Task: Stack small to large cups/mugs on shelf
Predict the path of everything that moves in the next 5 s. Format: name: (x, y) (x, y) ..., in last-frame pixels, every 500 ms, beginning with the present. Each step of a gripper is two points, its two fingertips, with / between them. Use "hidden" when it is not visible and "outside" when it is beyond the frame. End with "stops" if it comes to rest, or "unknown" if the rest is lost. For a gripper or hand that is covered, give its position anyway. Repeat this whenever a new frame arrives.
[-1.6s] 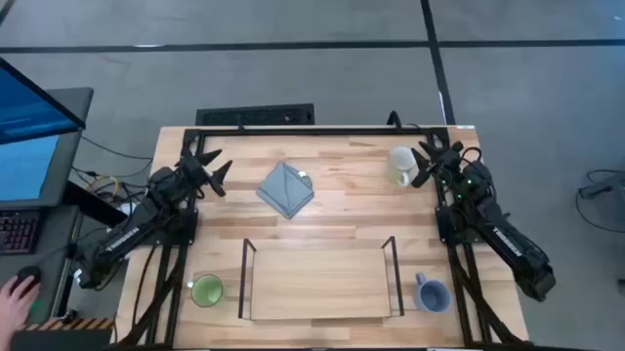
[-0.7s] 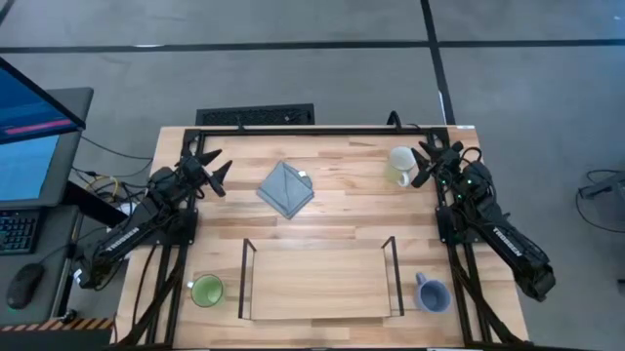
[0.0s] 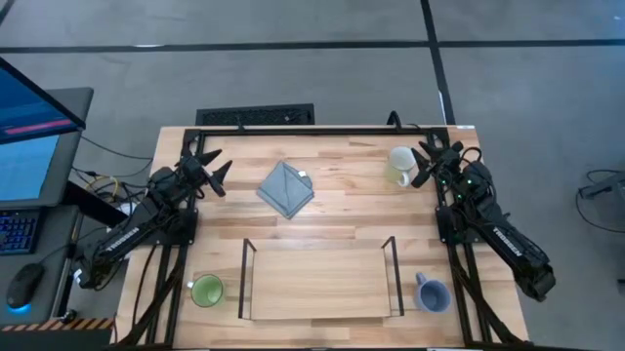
robot's right gripper: (412, 148)/(419, 143) (412, 148)/(419, 143) (412, 148)/(419, 143) (412, 148)/(419, 143) (412, 148)/(419, 143) (412, 148)/(419, 143) (412, 148)/(419, 143) (414, 145)/(421, 140) (424, 139)/(428, 135) (416, 147)/(420, 146) (408, 150)/(411, 149)

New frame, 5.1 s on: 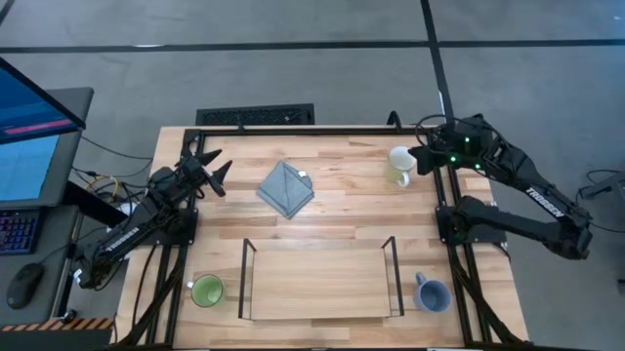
robot's right gripper: (408, 150)/(411, 149) (407, 148)/(411, 146) (405, 147)/(413, 143) (403, 148)/(414, 143) (406, 154)/(419, 151) (406, 170)/(420, 167) (398, 184)/(414, 180) stops

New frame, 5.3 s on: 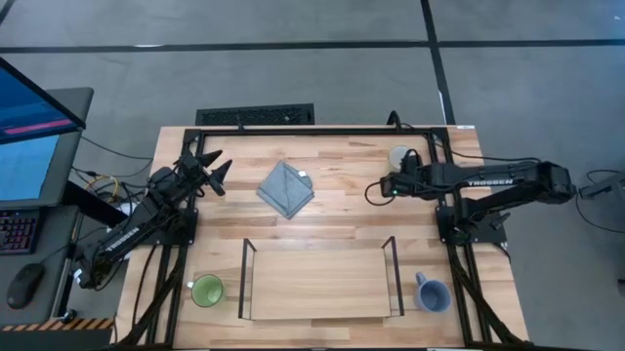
robot's right gripper: (394, 180)/(410, 178) (395, 178)/(412, 176) (395, 179)/(410, 178) (398, 179)/(407, 178) (399, 179)/(406, 178) (400, 179)/(405, 178) (401, 179)/(404, 178) (401, 179)/(404, 178) (401, 179)/(404, 178) (401, 179)/(403, 178) (396, 174)/(398, 174)

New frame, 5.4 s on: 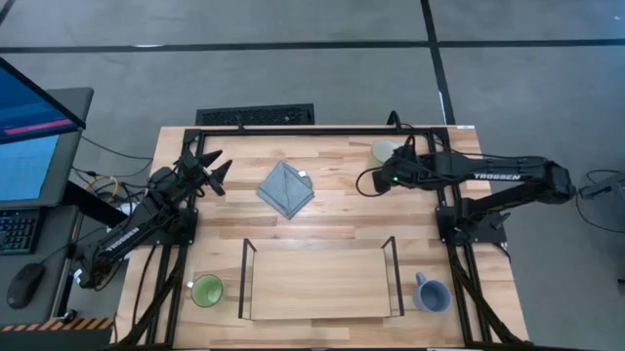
pale cream mug: (385, 159) (375, 170) (368, 186) (360, 211) (353, 229) (353, 242) (359, 251) (364, 255) (364, 259) (363, 265) (363, 267)
robot's right gripper: (389, 172)/(391, 172) (385, 185)/(388, 184) (373, 197)/(376, 196) (368, 230)/(371, 230) (356, 247)/(359, 246) (359, 257)/(363, 257) (365, 271)/(368, 270) (368, 277)/(371, 277) (368, 283)/(371, 283) (366, 289)/(369, 289) (366, 292)/(370, 292)

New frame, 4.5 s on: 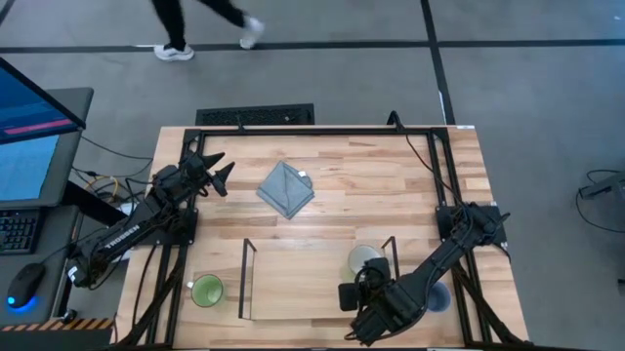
robot's right gripper: (366, 289)/(369, 289) (366, 292)/(370, 292) (365, 292)/(370, 292) (363, 295)/(367, 294) (363, 295)/(368, 294) (369, 295)/(373, 294) (367, 295)/(372, 295) (367, 295)/(372, 295) (366, 294)/(371, 294) (361, 296)/(372, 296) (357, 298)/(371, 298)

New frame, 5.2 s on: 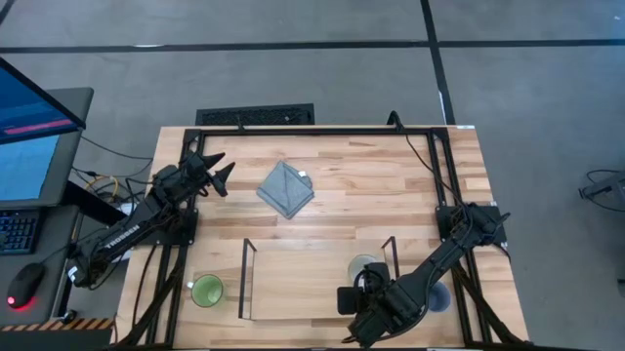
robot's right gripper: (359, 297)/(372, 296) (360, 298)/(373, 298) (365, 295)/(379, 294) (340, 250)/(352, 243) (334, 186)/(346, 177) (344, 144)/(356, 136) (323, 122)/(333, 112) (328, 118)/(336, 109) (359, 151)/(366, 142) (382, 161)/(388, 152) (388, 164)/(394, 155)

